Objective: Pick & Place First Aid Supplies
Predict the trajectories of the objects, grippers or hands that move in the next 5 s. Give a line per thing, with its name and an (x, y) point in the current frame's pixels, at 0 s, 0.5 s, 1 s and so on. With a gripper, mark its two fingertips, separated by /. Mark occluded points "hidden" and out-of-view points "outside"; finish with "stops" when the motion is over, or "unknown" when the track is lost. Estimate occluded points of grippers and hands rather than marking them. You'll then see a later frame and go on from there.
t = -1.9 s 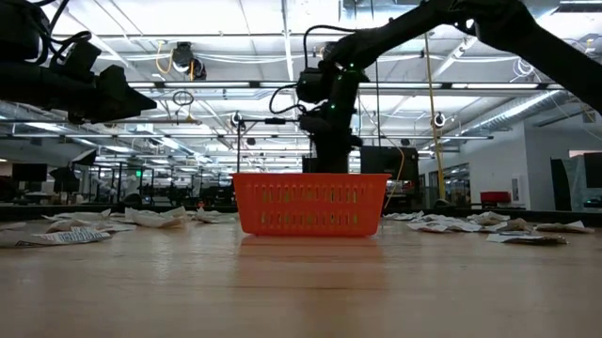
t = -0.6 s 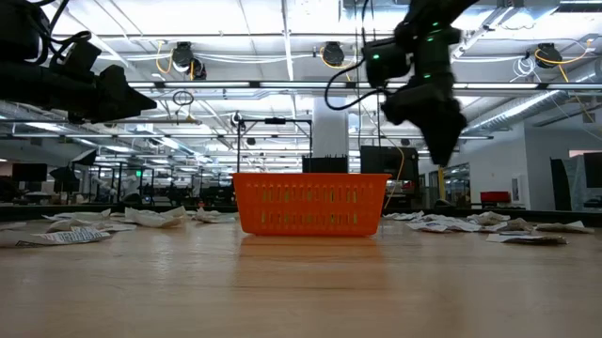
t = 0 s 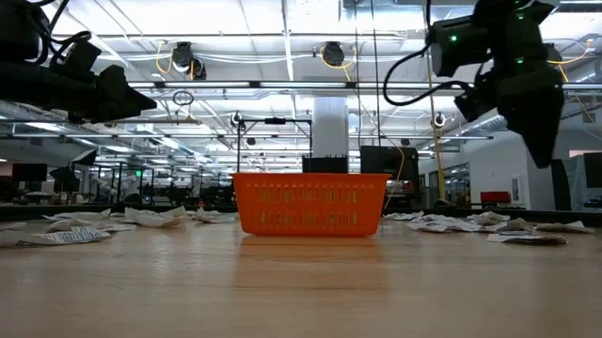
white first aid packet: (564, 227) (564, 227) (566, 222) (567, 217) (544, 167) (434, 152) hidden hidden hidden hidden hidden
robot's right gripper: (539, 154)/(537, 154) (568, 189)/(563, 187) (567, 219)/(563, 215) (568, 205)/(568, 205) (545, 158)/(545, 158) (440, 148)/(440, 148) (349, 159)/(349, 159) (314, 181)/(314, 181) (308, 178)/(310, 177) (342, 174)/(348, 171) (377, 154)/(384, 153)

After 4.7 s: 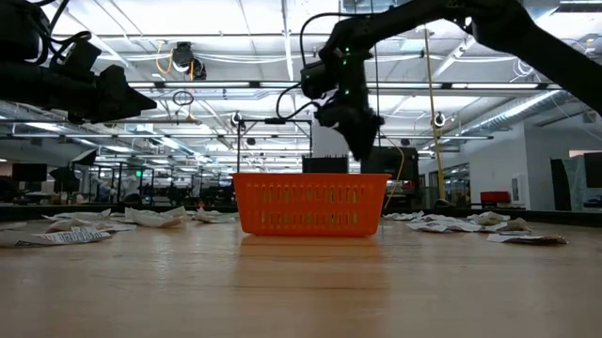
white first aid packet: (508, 226) (508, 226) (508, 226) (508, 226) (508, 225) (509, 224) (521, 190) (505, 164) (423, 159) (356, 152) hidden
robot's right gripper: (363, 159)/(368, 157) (393, 156)/(401, 155) (463, 146)/(472, 147) (502, 172)/(507, 173) (517, 212)/(517, 210) (521, 226)/(521, 226) (541, 179)/(541, 179) (534, 157)/(534, 157) (434, 162)/(434, 162) (329, 155)/(329, 155) (310, 186)/(310, 186)

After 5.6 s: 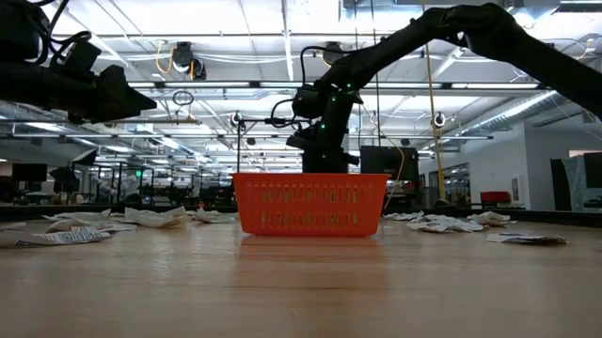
white first aid packet: hidden hidden hidden hidden hidden hidden hidden hidden hidden (592, 185) (534, 187)
robot's right gripper: (311, 187)/(320, 187) (330, 153)/(342, 154) (353, 146)/(371, 145) (385, 139)/(408, 139) (488, 133)/(516, 133) (560, 133)/(593, 134) outside outside outside outside (526, 180)/(526, 180)

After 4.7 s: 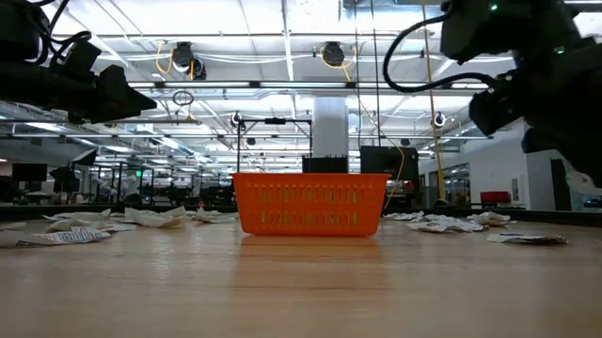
white first aid packet: (592, 185) (495, 188) (448, 185) (386, 177) (340, 170) hidden hidden hidden hidden hidden hidden
robot's right gripper: (600, 179)/(600, 179) (496, 181)/(496, 181) (488, 181)/(488, 181) (384, 175)/(384, 175) (330, 174)/(330, 174) (318, 175)/(323, 176) (336, 165)/(347, 167) (358, 179)/(371, 178) (382, 178)/(399, 179) (434, 177)/(455, 177) (504, 198)/(529, 198)

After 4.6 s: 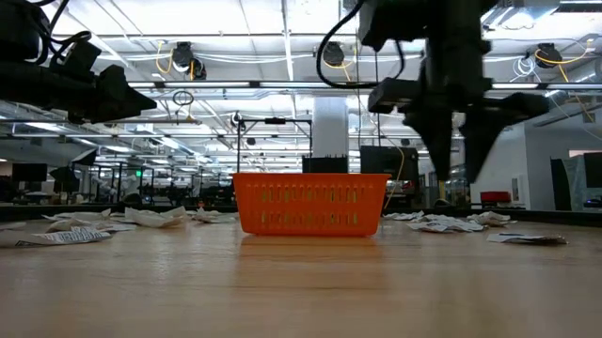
white first aid packet: (527, 239) (530, 239) (533, 239) (535, 212) (501, 175) (445, 177) (417, 178) (355, 171) hidden hidden hidden
robot's right gripper: (449, 177)/(472, 177) (509, 209)/(534, 210) (529, 236)/(543, 236) (530, 203)/(530, 203) (502, 162)/(502, 162) (446, 172)/(446, 172) (421, 171)/(421, 171) (347, 171)/(347, 171) (323, 183)/(323, 183) (313, 177)/(322, 179) (335, 160)/(346, 162)

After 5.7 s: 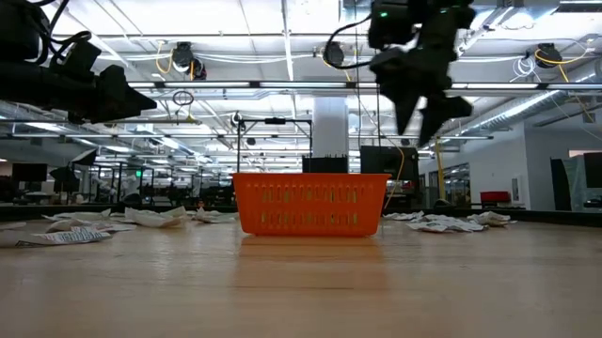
white first aid packet: hidden hidden hidden hidden hidden (590, 185) (511, 175) (429, 172) hidden hidden hidden
robot's right gripper: (397, 131)/(415, 141) (517, 144)/(535, 153) outside outside outside outside (531, 166)/(531, 166) (414, 166)/(414, 166) (418, 176)/(418, 176) (342, 172)/(342, 172) (313, 179)/(313, 179)

